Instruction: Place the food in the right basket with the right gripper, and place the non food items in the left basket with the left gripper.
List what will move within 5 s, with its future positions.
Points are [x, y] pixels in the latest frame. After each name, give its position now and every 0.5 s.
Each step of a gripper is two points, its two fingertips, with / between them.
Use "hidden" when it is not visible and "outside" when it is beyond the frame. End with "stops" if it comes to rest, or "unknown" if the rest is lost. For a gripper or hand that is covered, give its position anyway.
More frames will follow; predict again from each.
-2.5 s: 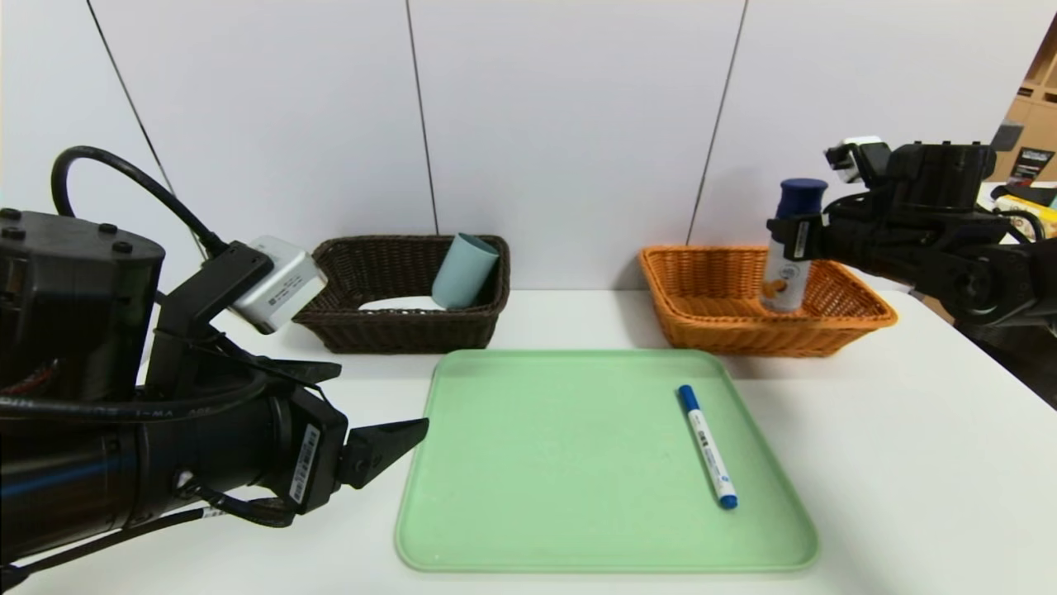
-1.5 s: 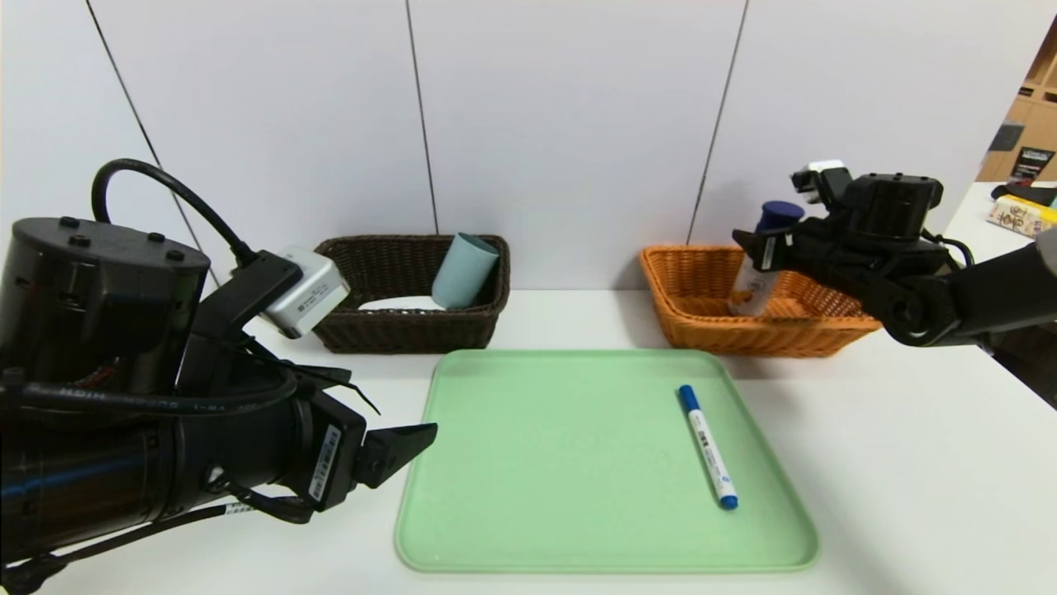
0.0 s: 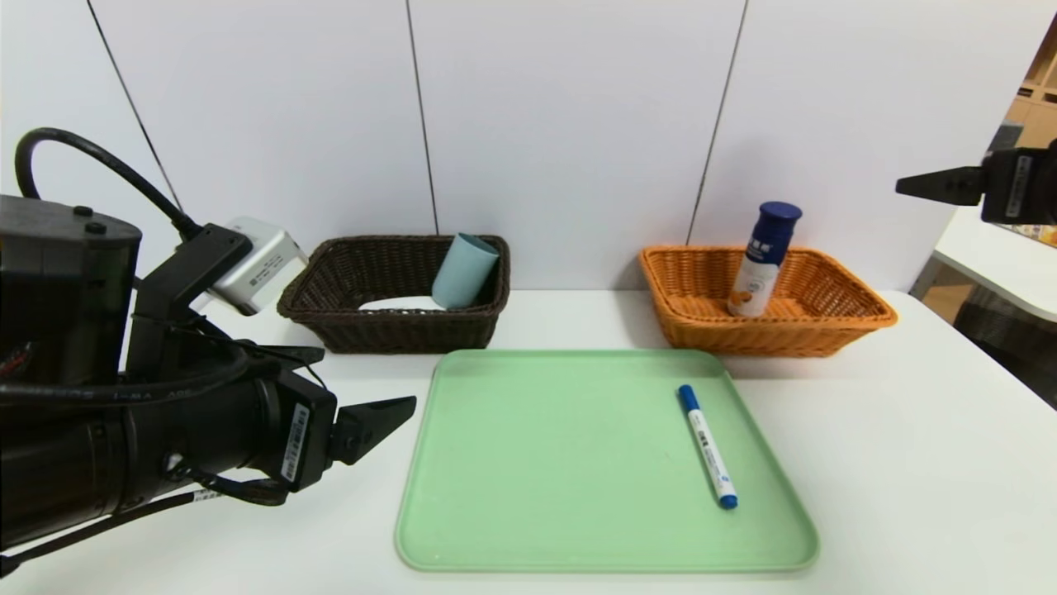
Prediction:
robot's left gripper: [320, 359]/[409, 403] [374, 347]/[465, 379] [467, 343]/[561, 368] [540, 367]/[634, 393] [603, 375]/[696, 404] [608, 379]/[694, 406] [614, 382]/[702, 405] [637, 397]/[728, 420] [655, 406]/[747, 430] stops
robot's right gripper: [895, 190]/[984, 188] [973, 214]/outside [957, 268]/[1048, 273] [954, 283]/[1043, 283] [955, 285]/[1043, 285] [951, 298]/[1040, 297] [951, 309]/[1039, 309] [955, 315]/[1043, 313] [956, 322]/[1044, 320] [957, 331]/[1045, 328] [954, 334]/[1043, 331]

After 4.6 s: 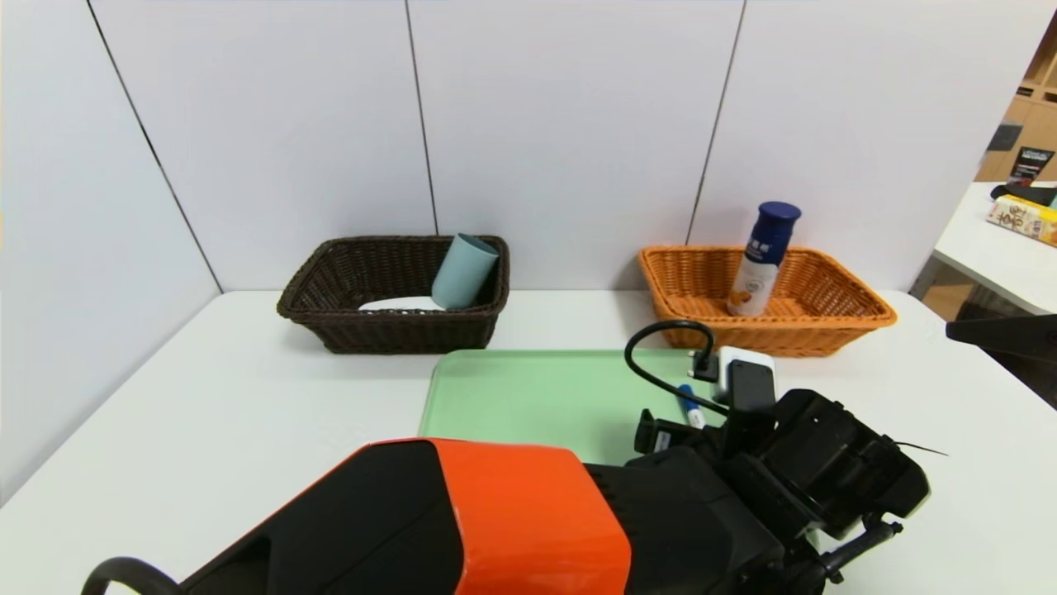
blue and white marker: [707, 446] [707, 446] [707, 446] [707, 446] [706, 446] [698, 446] [692, 446] hidden hidden [401, 220] [420, 248]
robot's left gripper: [652, 412]/[741, 433] [653, 413]/[742, 432] [653, 419]/[741, 439] [650, 423]/[736, 445] [653, 424]/[734, 445] [684, 432]/[701, 436] [688, 432]/[695, 434] [620, 328]/[627, 329] [497, 220]/[504, 222] [395, 212]/[400, 215] [411, 248]/[413, 252]

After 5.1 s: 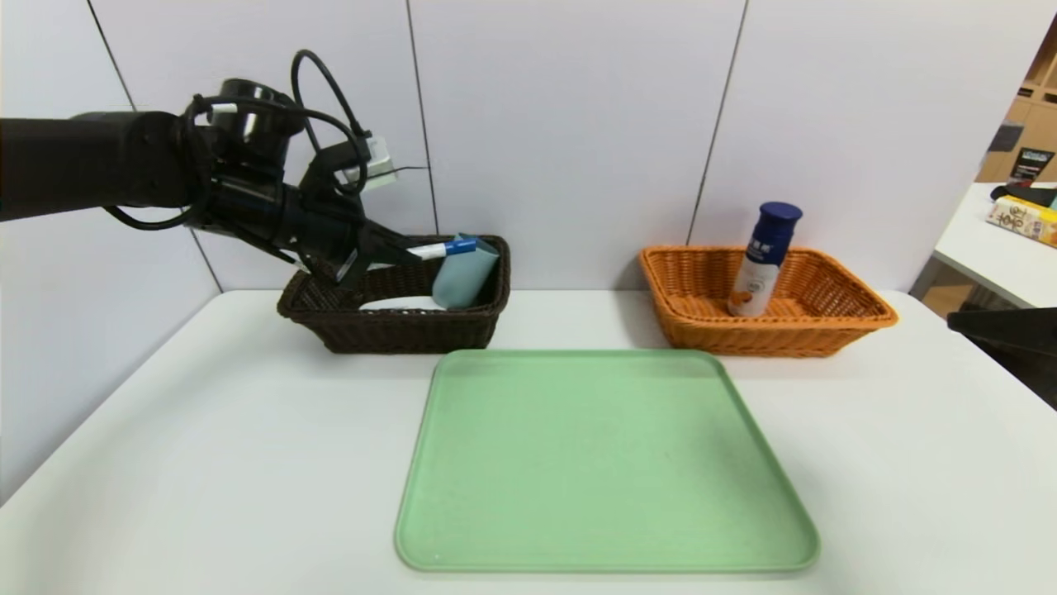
robot's left gripper: [414, 251]/[416, 255] [416, 273]/[418, 277] [406, 262]/[415, 289] [403, 225]/[425, 257] [316, 214]/[375, 221] [123, 272]/[231, 271] outside/[125, 357] outside/[41, 561] outside outside outside
robot's right gripper: [957, 325]/[1043, 320] [955, 332]/[1040, 326] [949, 337]/[1034, 331] [948, 329]/[1034, 324] [953, 328]/[1040, 324] [1022, 365]/outside outside outside outside outside outside

